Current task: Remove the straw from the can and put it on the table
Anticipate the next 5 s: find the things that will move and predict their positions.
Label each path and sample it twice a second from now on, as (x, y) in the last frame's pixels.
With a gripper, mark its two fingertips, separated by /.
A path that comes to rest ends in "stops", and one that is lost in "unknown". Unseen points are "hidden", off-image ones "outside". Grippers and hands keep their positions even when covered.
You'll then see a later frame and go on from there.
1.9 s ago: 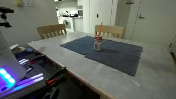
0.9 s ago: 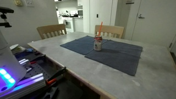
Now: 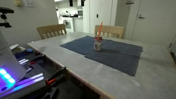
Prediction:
gripper: (83, 6)/(72, 6) (89, 7)/(77, 7) (88, 6)/(77, 6) (88, 6)/(76, 6) (91, 6)/(79, 6) (99, 13)/(88, 13) (107, 18)/(96, 18) (109, 24)/(99, 23) (107, 26)/(97, 24) (102, 27)/(97, 26) (99, 27)/(99, 27)

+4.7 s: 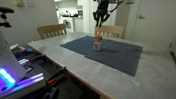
gripper: (100, 27)/(97, 27) (99, 27)/(99, 27) (101, 25)/(101, 25) (103, 21)/(101, 21) (103, 21)/(95, 21) (101, 21)/(91, 20) (102, 23)/(93, 22) (103, 27)/(96, 25) (101, 27)/(99, 27) (101, 27)/(100, 26) (103, 25)/(102, 25)

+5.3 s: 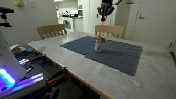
orange straw: (100, 33) (99, 30) (98, 27) (98, 26) (99, 21) (100, 16) (95, 13) (86, 16) (81, 22) (75, 27) (82, 32)
soda can: (100, 44) (97, 45) (94, 46) stops
gripper: (104, 22)/(103, 22) (102, 17)/(101, 17) (101, 14)/(100, 14) (102, 11)/(100, 11) (102, 6)/(101, 6) (102, 0)/(100, 1) outside (86, 3)/(85, 3) (75, 8)/(74, 7) (79, 20)/(78, 19) (87, 26)/(86, 25)

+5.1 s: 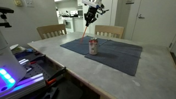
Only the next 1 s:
orange straw: (84, 34) (91, 42) (92, 43)
gripper: (88, 27)/(87, 26) (93, 27)/(89, 26) (99, 20)/(91, 20)

